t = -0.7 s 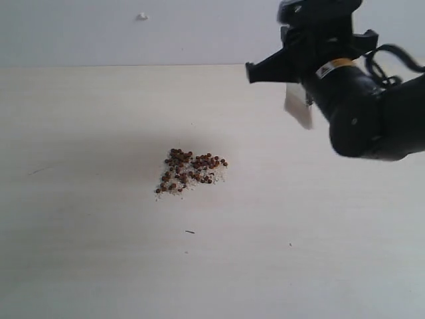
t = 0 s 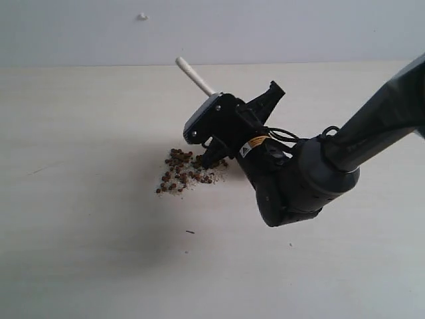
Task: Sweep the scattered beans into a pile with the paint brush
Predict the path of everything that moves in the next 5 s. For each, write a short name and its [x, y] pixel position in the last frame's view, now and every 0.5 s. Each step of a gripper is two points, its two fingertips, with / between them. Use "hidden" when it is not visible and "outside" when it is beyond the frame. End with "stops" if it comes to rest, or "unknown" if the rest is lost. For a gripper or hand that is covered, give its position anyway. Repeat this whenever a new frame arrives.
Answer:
wooden paint brush: [230, 135] [220, 138] [207, 140] [209, 126] [256, 110] [271, 148] [286, 186] [290, 194] stops
robot's right gripper: [218, 102]/[224, 96] [199, 112]/[205, 107] [181, 118]/[188, 114] [192, 96]/[200, 93] [235, 83]/[244, 80] [272, 159]/[280, 158] [245, 134]/[293, 134] [272, 118]/[288, 114] [321, 161]/[321, 161] [322, 173]/[322, 173] outside

